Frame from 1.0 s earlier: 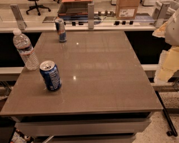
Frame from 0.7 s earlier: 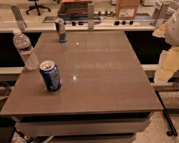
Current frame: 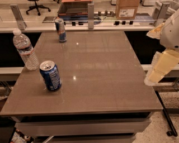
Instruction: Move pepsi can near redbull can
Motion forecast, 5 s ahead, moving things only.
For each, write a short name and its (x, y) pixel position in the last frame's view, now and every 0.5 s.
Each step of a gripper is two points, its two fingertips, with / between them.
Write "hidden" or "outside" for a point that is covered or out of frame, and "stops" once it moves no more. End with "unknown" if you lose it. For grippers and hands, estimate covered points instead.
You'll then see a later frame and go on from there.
robot gripper with padded fingers: (147, 83)/(147, 35) (126, 84)/(129, 38) (104, 84)/(111, 42) (85, 84)/(95, 45) (74, 84)/(84, 46) (62, 84)/(74, 47) (53, 85)/(67, 49) (46, 87)/(60, 52) (39, 87)/(49, 56) (38, 79)/(44, 61) (37, 78)/(43, 61)

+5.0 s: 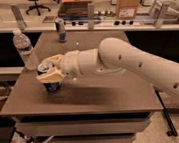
blue pepsi can: (49, 77) (49, 77) (52, 69) (61, 53) (69, 37) (69, 29) (68, 27) (70, 33) (73, 41) stops
robot gripper with padded fingers: (37, 78)/(43, 61) (36, 78)/(42, 61) (40, 68)/(46, 53) (49, 50)/(58, 37) (56, 32)/(67, 20) (57, 25)/(67, 14) (58, 23)/(67, 13) (60, 29)/(69, 20) (64, 37)/(73, 28) (65, 37)/(74, 29) (65, 37)/(74, 29)

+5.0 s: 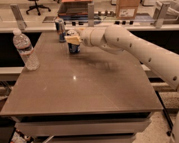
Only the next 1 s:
robot gripper with padded fingers: (65, 37)/(74, 29) (65, 39)/(77, 28) (62, 46)/(83, 27)

